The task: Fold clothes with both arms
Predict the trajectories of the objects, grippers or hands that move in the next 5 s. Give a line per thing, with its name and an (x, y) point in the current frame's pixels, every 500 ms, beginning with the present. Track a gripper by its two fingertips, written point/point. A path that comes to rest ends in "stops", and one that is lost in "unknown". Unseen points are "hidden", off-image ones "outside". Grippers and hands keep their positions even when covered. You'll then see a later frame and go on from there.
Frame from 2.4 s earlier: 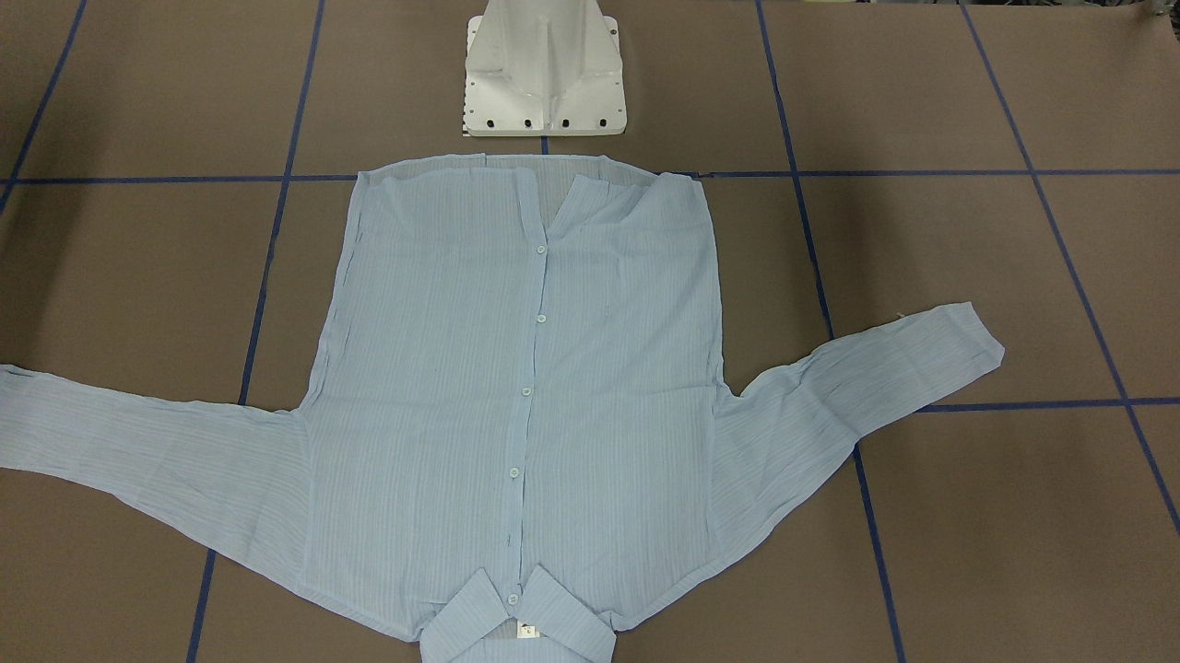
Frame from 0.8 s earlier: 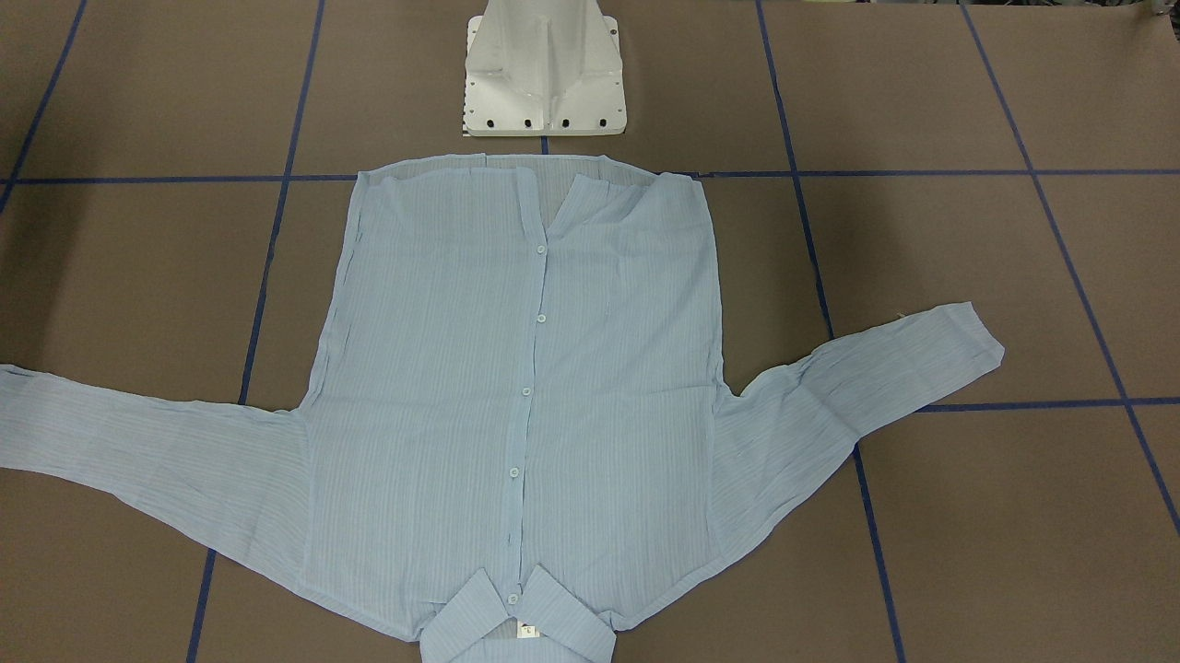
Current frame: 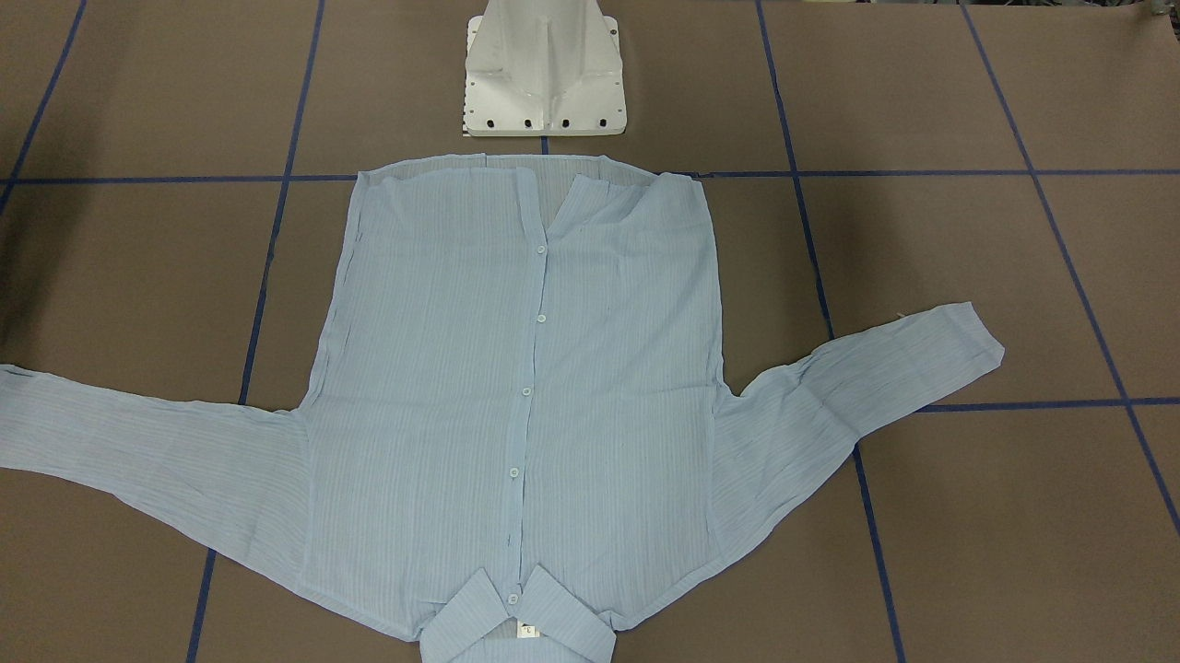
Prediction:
robot's right gripper: outside outside outside outside outside outside outside outside outside (123, 362)/(122, 362) (275, 366)/(275, 367)

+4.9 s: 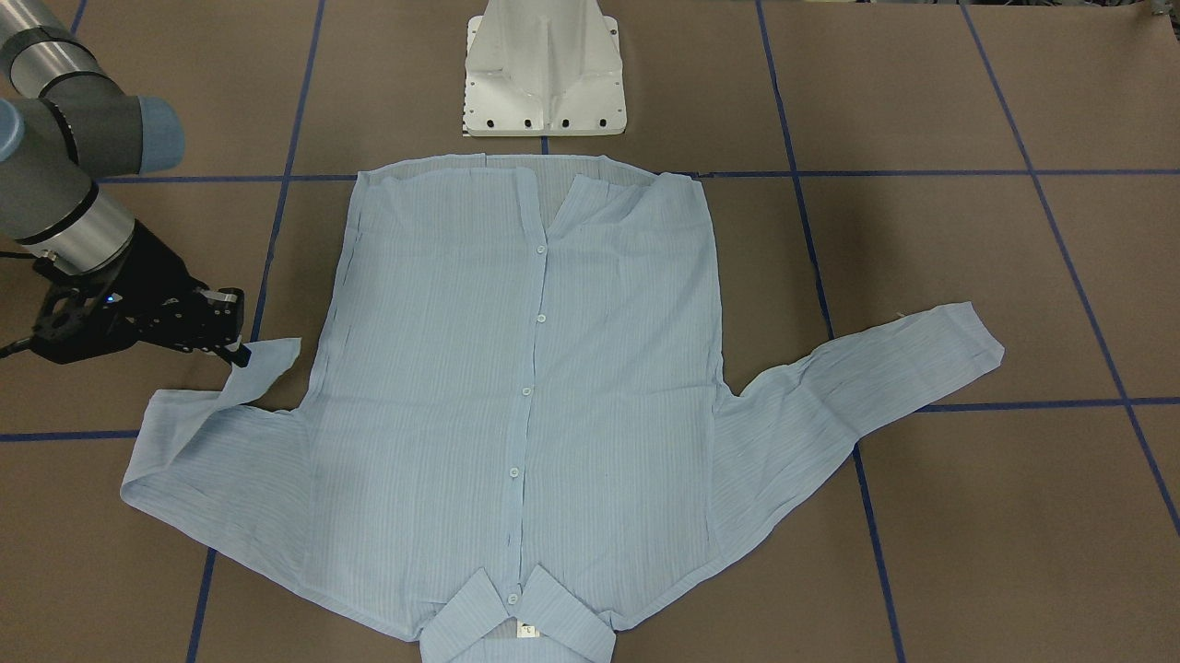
light blue button-up shirt: (522, 411) (532, 409) (543, 407) (551, 405) stops
robot's left gripper: outside outside outside outside outside outside outside outside/(1147, 336) (1064, 328)/(1018, 336) (1011, 308)/(972, 322) (1011, 319)/(978, 333)
robot's right gripper: (248, 363)/(248, 363) (360, 385)/(360, 386) (484, 420)/(483, 420) (569, 431)/(568, 431) (597, 443)/(597, 443) (620, 452)/(614, 453) (660, 445)/(594, 463) (638, 437)/(559, 451) (545, 428)/(462, 438) (493, 415)/(410, 427) (491, 413)/(408, 426)

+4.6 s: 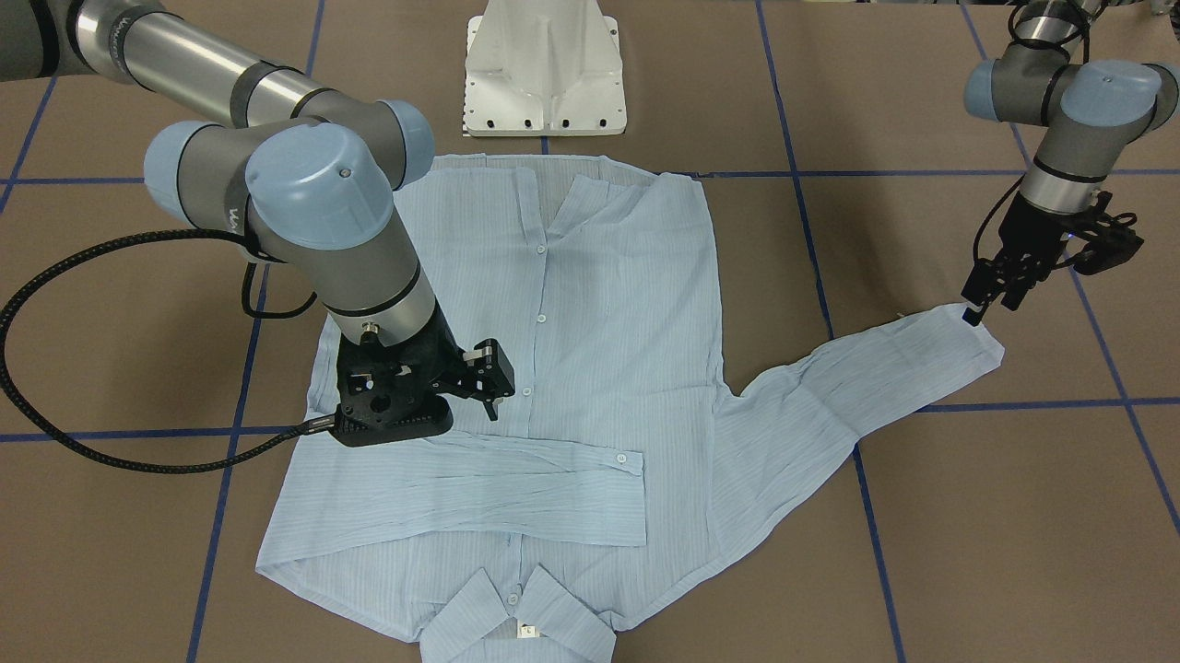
robot's left gripper: (1008, 310)/(970, 324) (1012, 322)/(978, 336) (1019, 339)/(985, 351) (1023, 343)/(993, 354) (1024, 345)/(992, 355) (1014, 345)/(982, 353) (1008, 344)/(978, 351) (1009, 343)/(981, 350) stops

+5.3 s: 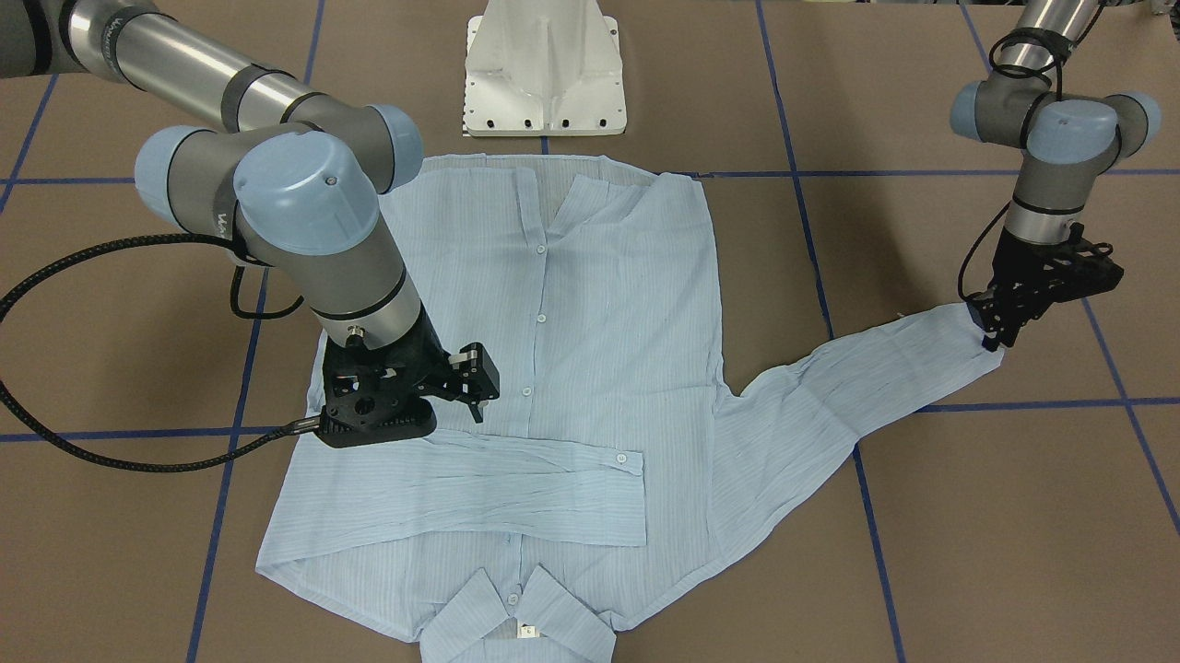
light blue button-up shirt: (553, 405) (553, 405) (553, 405) (553, 405) (551, 406) (546, 407) (540, 409) (528, 408) (517, 407) stops
robot's left gripper: (1004, 346)/(989, 350) (1003, 347)/(988, 351) (1000, 348)/(988, 351) (996, 350)/(996, 350) (984, 337)/(984, 337) (922, 339)/(922, 339) (813, 363)/(813, 363) (660, 387)/(660, 387) (526, 371)/(525, 371) (473, 346)/(472, 346) (445, 370)/(444, 370)
robot's right gripper: (477, 416)/(394, 428) (476, 416)/(394, 428) (475, 416)/(393, 427) (475, 416)/(393, 427) (462, 413)/(381, 424) (380, 403)/(299, 414) (303, 384)/(222, 398) (229, 358)/(148, 372) (204, 352)/(124, 365) stops

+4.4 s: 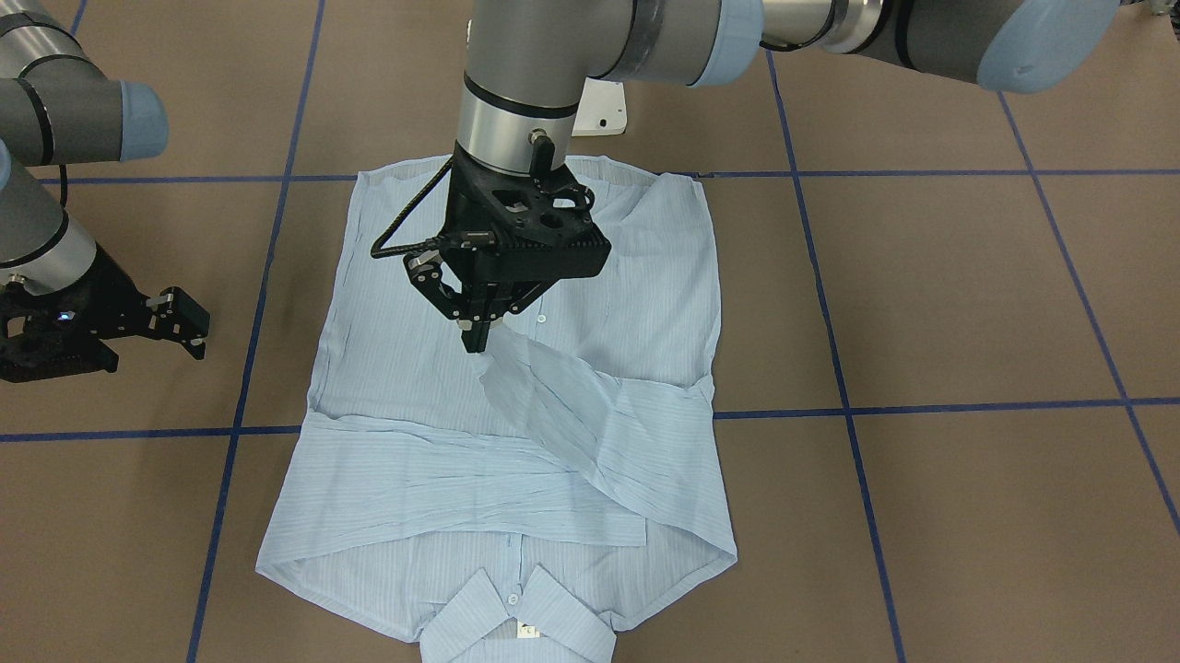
robot's left gripper: (475, 347)/(474, 347) (447, 366)/(447, 366) (435, 391)/(434, 391) (384, 358)/(383, 358) (420, 344)/(354, 339) (523, 327)/(451, 320) (646, 274)/(575, 264) (676, 247)/(606, 234) stops
robot's right gripper: (200, 354)/(119, 366) (200, 355)/(119, 366) (200, 355)/(119, 367) (201, 355)/(121, 367) (207, 353)/(127, 365) (241, 323)/(166, 332) (321, 249)/(254, 256) (386, 200)/(325, 203) (384, 182)/(328, 184) (380, 190)/(330, 184) (374, 195)/(340, 188)

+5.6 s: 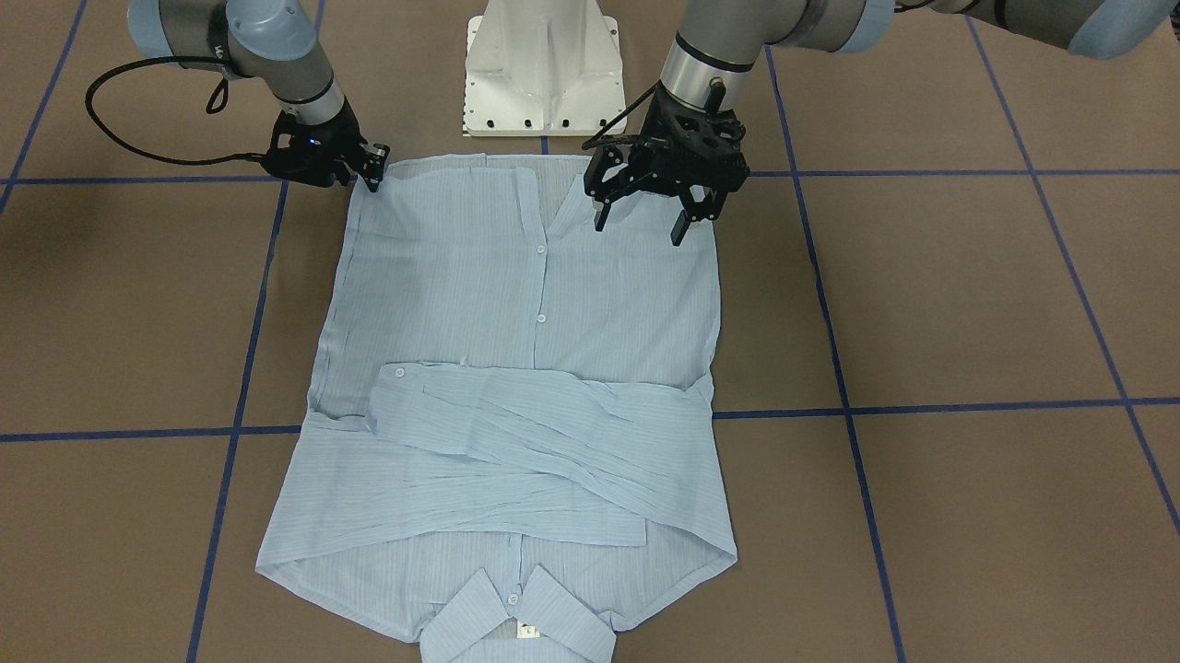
robot's left gripper: (671, 244)/(601, 229) (670, 243)/(600, 229) (670, 243)/(600, 229) (672, 244)/(601, 230) (688, 239)/(621, 229) (717, 212)/(659, 208) (723, 195)/(676, 195) (719, 191)/(680, 192) (715, 189)/(679, 191) stops
robot's right gripper: (375, 189)/(348, 184) (375, 187)/(348, 181) (373, 184)/(353, 180) (365, 179)/(365, 178) (371, 174)/(371, 174) (372, 176)/(372, 176) (374, 180)/(373, 180) (370, 186)/(370, 186) (368, 189)/(367, 189) stops

